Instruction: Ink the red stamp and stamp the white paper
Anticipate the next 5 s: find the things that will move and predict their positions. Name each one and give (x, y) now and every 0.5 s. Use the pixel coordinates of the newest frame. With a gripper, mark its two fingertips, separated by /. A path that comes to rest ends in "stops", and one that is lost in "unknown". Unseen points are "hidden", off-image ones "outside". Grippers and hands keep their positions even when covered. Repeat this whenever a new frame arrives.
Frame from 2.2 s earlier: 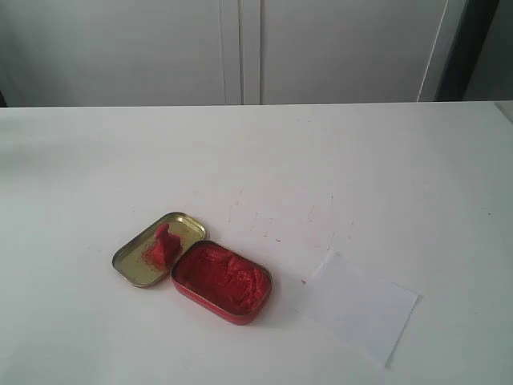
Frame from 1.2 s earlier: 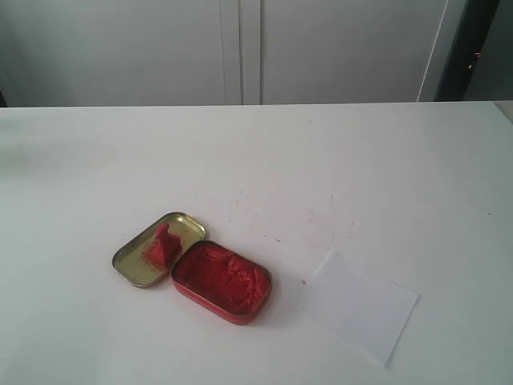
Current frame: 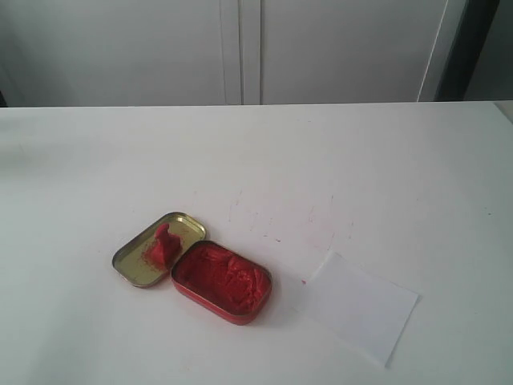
robot's left gripper: outside outside outside outside outside outside outside outside (44, 215)/(47, 215) (119, 196)/(122, 196) (153, 198)/(156, 199)

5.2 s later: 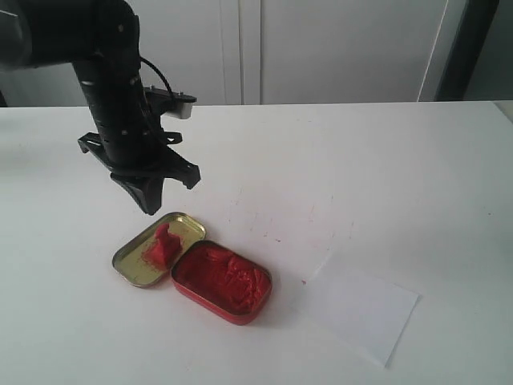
red stamp: (163, 246) (163, 246) (163, 246) (163, 246) (163, 246) (161, 238) (158, 228) (157, 222) (159, 222) (175, 231) (204, 250)
robot's left gripper: (154, 203)/(157, 204) (145, 207)/(167, 214) (153, 213)/(175, 219) (153, 230)/(174, 237) (154, 238)/(174, 244) (158, 239)/(171, 244) (151, 225)/(164, 229) (150, 214)/(164, 219) (152, 212)/(165, 217) (163, 221)/(176, 227) (206, 243)/(215, 252)

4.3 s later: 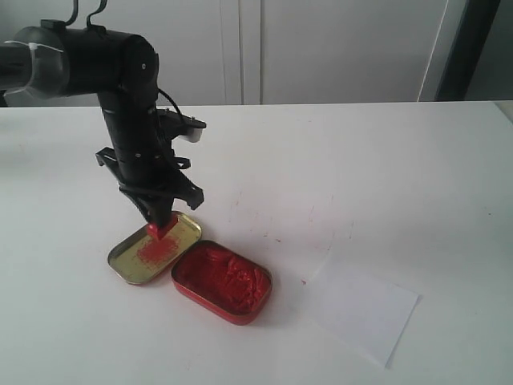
red stamp: (162, 222) (195, 244) (209, 256) (217, 257) (216, 261) (216, 264) (217, 264) (218, 265) (216, 269) (215, 273) (214, 274)
robot's left gripper: (156, 215)/(169, 219) (189, 233)/(200, 241) (216, 251)/(223, 263) (229, 241)/(230, 255) (226, 246)/(222, 260) (225, 247)/(220, 261) (225, 252)/(220, 265) (227, 249)/(222, 263) (227, 250)/(222, 263) (221, 264)/(216, 278) (221, 265)/(216, 279)

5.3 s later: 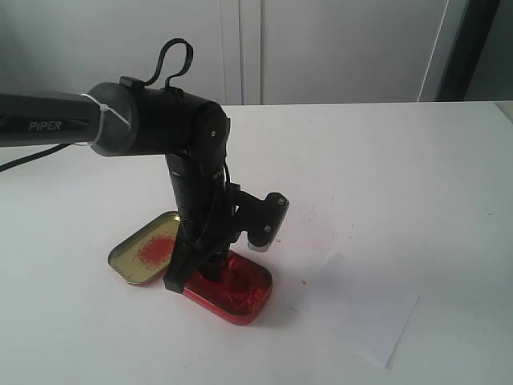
red stamp: (214, 274) (214, 268) (213, 260) (213, 257) (213, 260) (211, 263) (209, 266) (206, 267) (205, 265) (207, 258) (208, 249)
red ink tin: (222, 282) (221, 276) (221, 269) (221, 267) (223, 270) (220, 273) (216, 275) (212, 275) stops
robot's left gripper: (219, 271)/(215, 284) (219, 267)/(214, 280) (220, 248)/(216, 260) (221, 241)/(217, 254) (222, 246)/(219, 259) (217, 250)/(213, 262) (216, 254)/(212, 267) (213, 252)/(209, 264) (217, 251)/(212, 264) (215, 238)/(210, 251) (214, 230)/(211, 243)

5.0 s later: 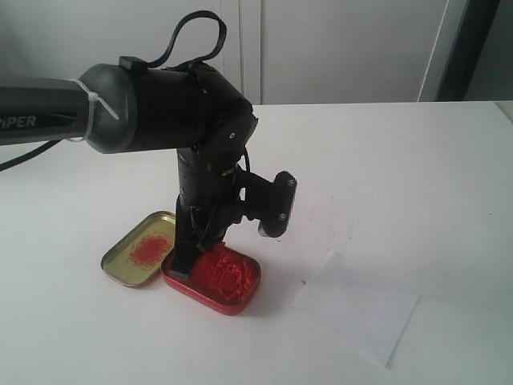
red stamp: (208, 249) (218, 251) (258, 246) (302, 257) (346, 278) (346, 282) (344, 287) (342, 291) stops
robot's left gripper: (214, 230)/(211, 243) (224, 241)/(223, 255) (263, 231)/(264, 244) (329, 252)/(333, 266) (353, 265)/(360, 279) (351, 268)/(360, 281) (345, 271)/(355, 283) (346, 278)/(355, 290) (344, 284)/(353, 296) (343, 287)/(352, 299) (342, 289)/(351, 301)

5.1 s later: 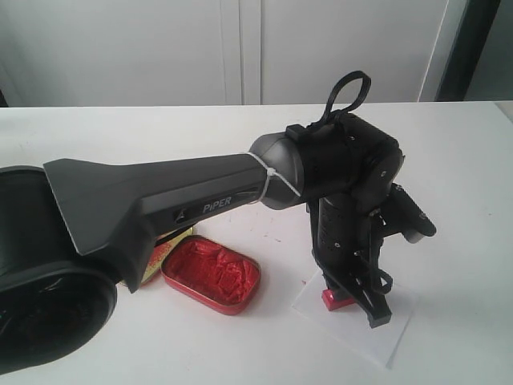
red stamp: (341, 294) (341, 294) (339, 288) (334, 278) (330, 277) (334, 276) (330, 256) (326, 237) (321, 217) (301, 207) (280, 197)
white paper: (358, 308) (358, 308) (356, 303) (348, 294) (343, 294) (348, 296) stops
robot's left gripper: (342, 289)/(351, 301) (342, 289)/(351, 301) (345, 281)/(354, 293) (340, 261)/(349, 273) (336, 268)/(343, 281) (342, 263)/(347, 278) (348, 264)/(354, 278) (343, 251)/(353, 261) (316, 209)/(327, 212) (294, 182)/(304, 180) (275, 194)/(284, 191)

